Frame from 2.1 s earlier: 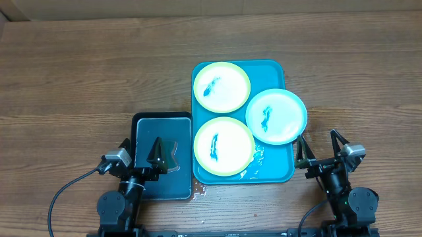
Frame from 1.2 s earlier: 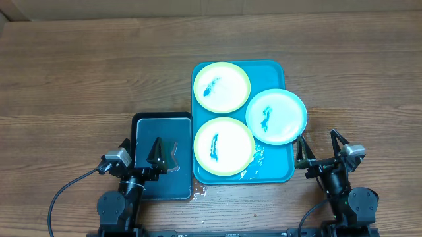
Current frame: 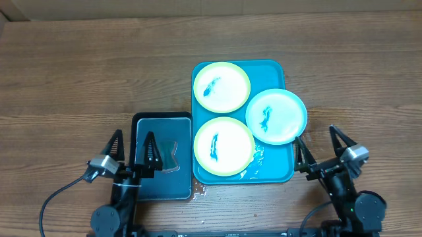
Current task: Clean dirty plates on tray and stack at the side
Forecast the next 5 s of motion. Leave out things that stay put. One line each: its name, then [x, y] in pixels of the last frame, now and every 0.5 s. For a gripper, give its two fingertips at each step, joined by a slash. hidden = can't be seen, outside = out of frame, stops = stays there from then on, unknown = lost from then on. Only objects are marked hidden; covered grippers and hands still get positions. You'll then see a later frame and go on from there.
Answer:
green sponge: [168, 156] [168, 156] [168, 156] [168, 156] [168, 156] [169, 156] [169, 156] [186, 149] [214, 142] [215, 147] [214, 151]
robot's left gripper: [121, 131]/[150, 132] [131, 122]/[162, 120] [160, 129]/[185, 120] [150, 156]/[180, 147] [143, 157]/[176, 149] [156, 163]/[177, 158] [169, 163]/[169, 163] [175, 143]/[175, 143] [224, 143]/[225, 143] [204, 148]/[204, 148] [231, 151]/[231, 151]
robot's right gripper: [298, 137]/[330, 126] [298, 109]/[331, 103] [271, 112]/[293, 114] [250, 150]/[269, 149] [254, 151]/[256, 152] stops

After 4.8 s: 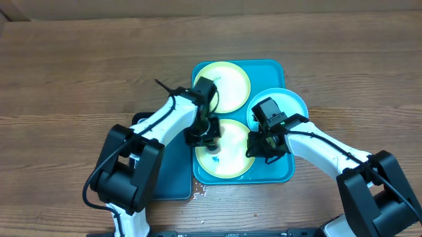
yellow plate: [225, 149] [225, 149] [224, 149] [225, 149] [225, 149] [225, 149] [225, 149] [222, 147] [199, 137] [169, 135] [165, 137]
green sponge: [212, 144] [218, 161] [205, 151] [229, 150] [226, 151] [207, 145] [186, 144] [161, 160] [159, 158] [159, 157] hidden
robot's left gripper: [214, 144]/[214, 144] [224, 165]/[224, 165] [198, 153]/[198, 153] [234, 147]/[235, 147] [221, 171]/[221, 171] [203, 160]/[204, 160] [171, 142]/[171, 142] [151, 163]/[163, 158] [121, 125]/[154, 108] [103, 108]/[137, 88] [104, 107]/[137, 87]
robot's right gripper: [255, 151]/[256, 151] [255, 151]/[256, 151] [254, 151]/[255, 151] [255, 151]/[256, 151] [255, 151]/[256, 151] [255, 151]/[255, 151] [255, 152]/[256, 152] [259, 156]/[259, 156] [239, 125]/[240, 125] [205, 129]/[205, 129] [195, 134]/[195, 134]

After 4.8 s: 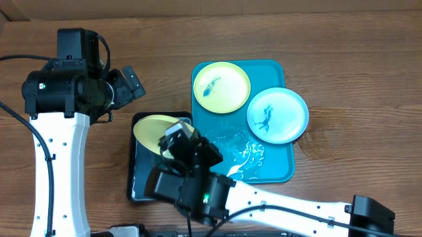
yellow plate: [166, 137] [164, 137] [162, 138] [161, 137] [161, 137] [162, 137] [224, 124] [317, 104] [350, 115] [332, 120] [330, 119]
robot's right gripper: [199, 132]/[199, 132] [192, 134]/[192, 134] [192, 134]/[192, 134] [192, 134]/[192, 134] [193, 134]/[193, 134] [192, 134]/[193, 134] [226, 126]/[227, 126] [332, 99]/[332, 99] [368, 144]/[368, 144] [335, 133]/[350, 146] [301, 106]/[317, 113]

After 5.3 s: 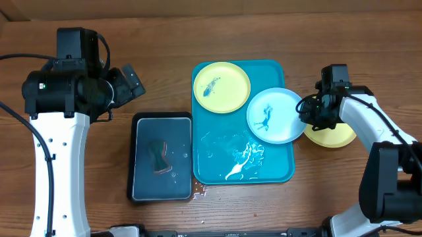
light blue plate: [277, 116] [271, 121] [234, 151] [237, 141] stops
green sponge: [159, 157] [159, 157] [159, 157] [159, 157] [160, 157] [159, 148] [158, 138] [159, 142] [167, 147] [190, 123] [221, 137]
robot's left gripper: [104, 106]/[137, 86] [104, 108]/[138, 89] [115, 122]/[149, 106] [148, 155]/[175, 145] [150, 164]/[164, 159] [161, 161]/[161, 161] [157, 137]/[157, 137] [160, 142]/[160, 142] [160, 146]/[160, 146] [197, 110]/[197, 110] [235, 133]/[235, 133]
robot's right gripper: [304, 118]/[308, 120] [302, 128]/[302, 128] [265, 153]/[265, 153] [267, 145]/[267, 145] [263, 145]/[273, 147] [267, 144]/[278, 145] [272, 139]/[282, 142] [267, 145]/[278, 147] [266, 142]/[276, 143] [264, 144]/[264, 144] [265, 144]/[265, 144]

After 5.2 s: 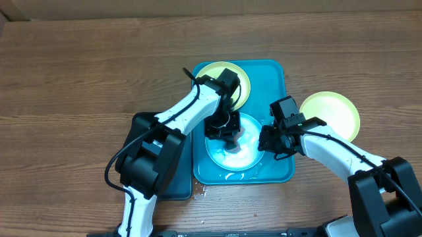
light blue plate: [235, 142] [235, 142] [236, 141] [236, 141] [235, 140] [235, 141] [235, 140] [234, 140] [234, 140] [234, 140] [206, 135]
green sponge: [231, 142] [214, 142] [236, 148] [233, 144] [213, 134] [236, 138] [232, 145] [204, 136] [186, 133] [171, 155] [172, 152]
robot's left gripper: [232, 140]/[232, 140] [211, 139]/[211, 139] [249, 141]/[250, 141] [216, 154]/[216, 154] [209, 129]/[210, 129] [248, 134]/[248, 134] [219, 147]/[220, 147] [209, 130]/[209, 130] [168, 124]/[168, 124] [162, 149]/[173, 147] [115, 106]/[150, 88]
robot's right gripper: [265, 145]/[265, 145] [265, 145]/[265, 145] [265, 145]/[266, 145] [265, 145]/[266, 145] [265, 146]/[265, 146] [265, 146]/[265, 146] [265, 146]/[265, 146] [264, 146]/[264, 146] [264, 146]/[264, 146] [264, 146]/[264, 146] [262, 133]/[262, 133]

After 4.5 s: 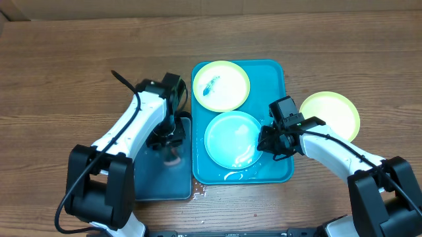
light blue plate: [234, 140] [206, 135] [182, 133] [164, 136] [162, 139] [160, 137] [160, 137] [160, 137] [169, 126] [233, 95] [319, 90]
robot's left gripper: [162, 149]/[173, 147] [115, 106]/[150, 88] [79, 100]/[116, 75] [81, 101]/[118, 76] [82, 109]/[119, 84] stops
robot's right gripper: [264, 146]/[264, 146] [262, 133]/[262, 133] [202, 128]/[202, 128] [199, 129]/[199, 129] [196, 132]/[196, 132] [195, 130]/[195, 130] [195, 130]/[195, 130] [195, 130]/[195, 130] [196, 129]/[196, 129] [252, 92]/[252, 92] [360, 120]/[360, 120]

